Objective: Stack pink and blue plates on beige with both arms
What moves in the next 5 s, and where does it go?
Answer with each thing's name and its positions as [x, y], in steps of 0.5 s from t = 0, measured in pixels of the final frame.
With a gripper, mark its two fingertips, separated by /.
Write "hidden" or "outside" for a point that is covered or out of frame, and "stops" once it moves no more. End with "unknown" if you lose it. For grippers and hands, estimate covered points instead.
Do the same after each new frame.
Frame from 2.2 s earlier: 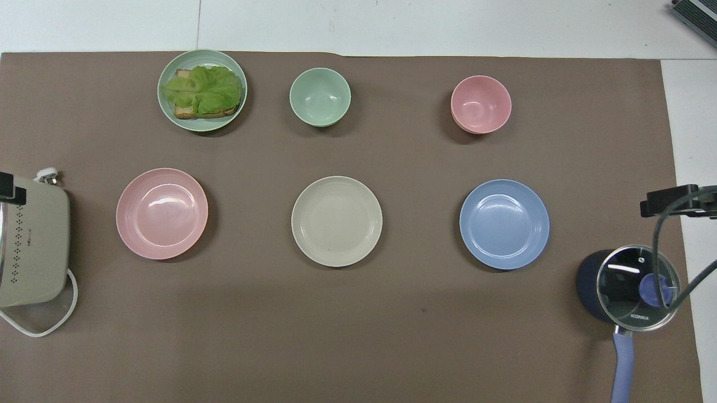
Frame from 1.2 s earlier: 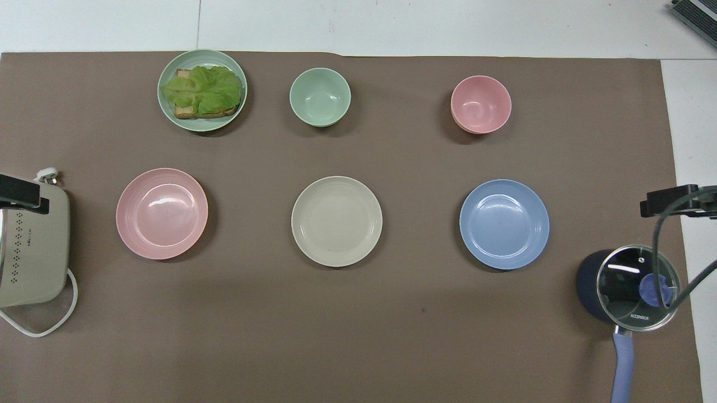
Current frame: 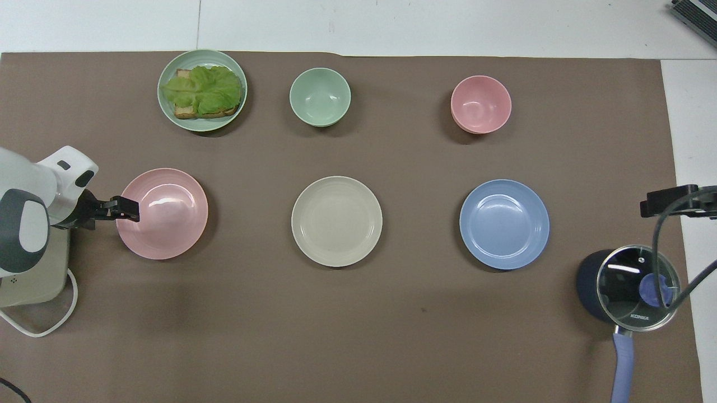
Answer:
pink plate: [162, 214] [162, 214] [163, 215] [167, 219] [177, 196] [243, 195] [312, 206] [332, 217] stops
robot's left gripper: [133, 215]/[92, 223] [137, 223]/[99, 230] [121, 229]/[118, 230] [111, 227]/[109, 228] [127, 208]/[125, 208] [206, 205]/[204, 206] [272, 216]/[270, 217] [289, 234]/[287, 234] [289, 232]/[287, 233] [301, 225]/[272, 235] [263, 186]/[221, 197]
robot's right gripper: [711, 211]/[647, 209] [711, 211]/[647, 209] [711, 211]/[647, 209] [711, 211]/[647, 209] [711, 211]/[647, 209] [711, 211]/[647, 209] [712, 209]/[647, 207] [687, 210]/[627, 209] [653, 211]/[599, 209] [629, 206]/[579, 206] [602, 203]/[556, 205]

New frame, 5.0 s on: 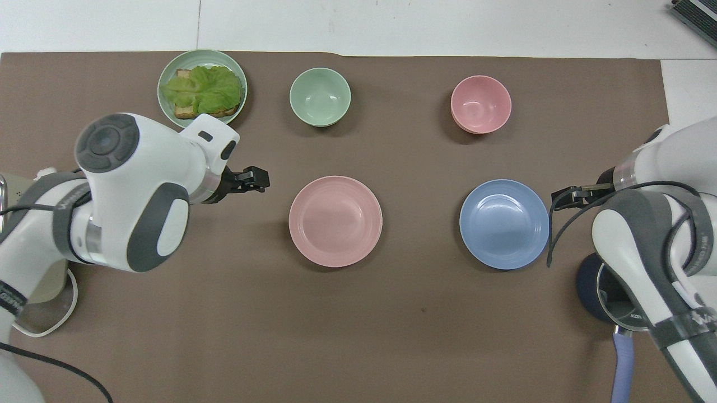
blue plate: [504, 224] [504, 224] [504, 224] [504, 224] [507, 225] [508, 222] [513, 205] [486, 191] [407, 191] [344, 209] [334, 217]
robot's left gripper: [259, 185]/[216, 196] [154, 171]/[105, 177] [109, 168]/[51, 172] [61, 180]/outside stops
robot's right gripper: [602, 203]/[556, 205] [582, 209]/[541, 213] [563, 218]/[526, 221] [561, 220]/[530, 224] [547, 221]/[541, 222] [549, 216]/[547, 216] [565, 199]/[563, 200] [538, 190]/[535, 190] [456, 198]/[453, 197] [393, 213]/[391, 213] [378, 221]/[376, 221]

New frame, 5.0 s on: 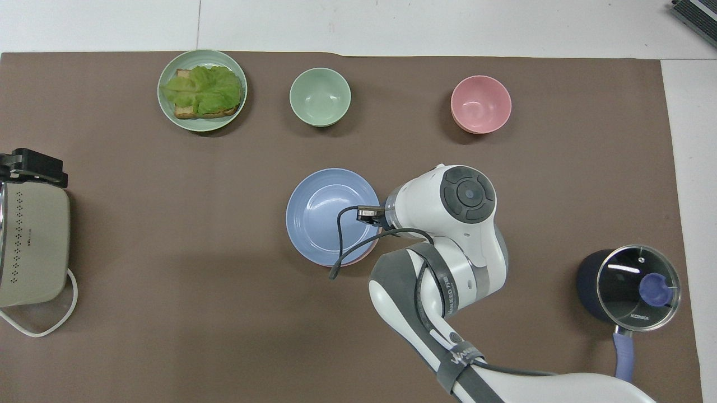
robot's right gripper: [378, 222]/[376, 221] [381, 224]/[378, 223] [393, 223]/[372, 220] [450, 180]/[410, 175] [522, 163]/[475, 158] [591, 167]/[536, 160] [665, 190]/[603, 182] [710, 211]/[645, 198] outside/[658, 201] outside/[653, 204] [716, 208]/[650, 205]

